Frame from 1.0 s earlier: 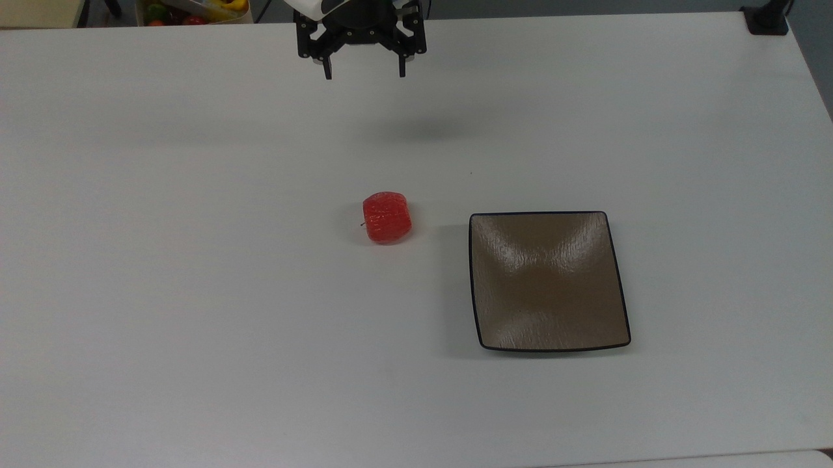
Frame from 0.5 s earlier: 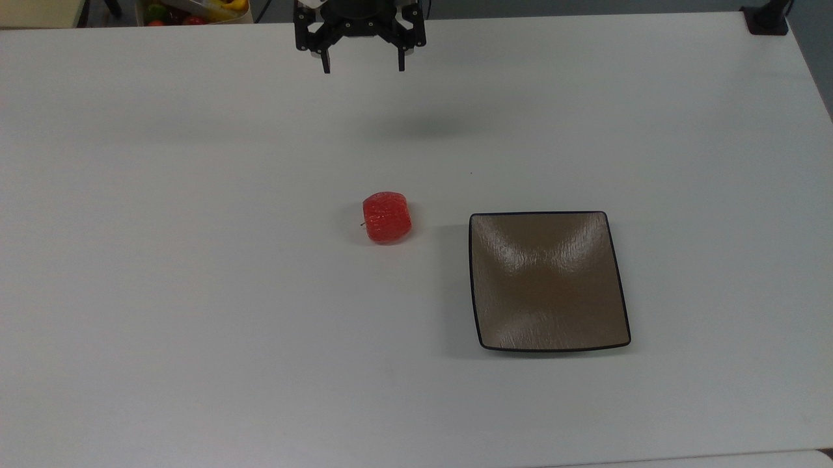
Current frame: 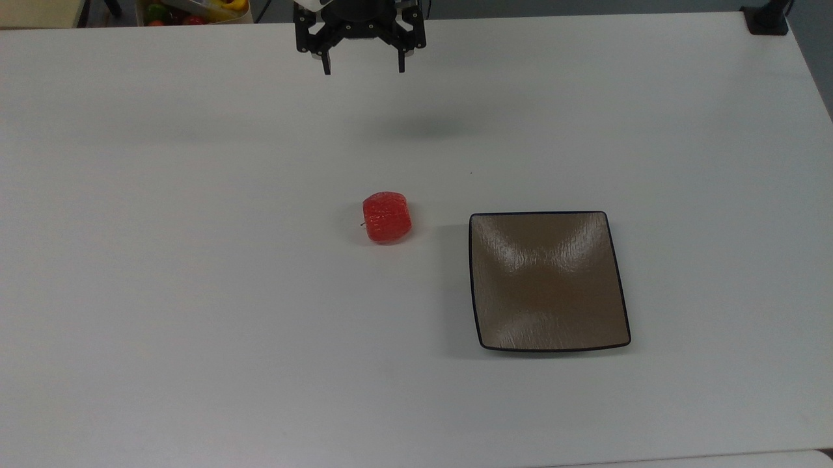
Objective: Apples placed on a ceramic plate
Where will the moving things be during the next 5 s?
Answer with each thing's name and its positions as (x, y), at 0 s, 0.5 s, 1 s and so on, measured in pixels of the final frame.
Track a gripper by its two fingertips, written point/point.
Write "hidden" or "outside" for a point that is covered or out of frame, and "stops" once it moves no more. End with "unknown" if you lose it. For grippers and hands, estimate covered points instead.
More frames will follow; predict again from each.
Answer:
red apple: (387, 217) (387, 217) (387, 217) (387, 217) (387, 218) (387, 225) (466, 224) (517, 259) (550, 282) (552, 273) (547, 288)
black two-finger gripper: (327, 74)/(401, 72) (350, 135)/(420, 129) (350, 187)/(415, 181) (351, 208)/(414, 202) (361, 215)/(409, 210) (361, 222)/(411, 218) (438, 222)/(490, 215) (483, 249)/(537, 238) (480, 251)/(545, 240) (435, 180)/(502, 176) (365, 91)/(441, 95)

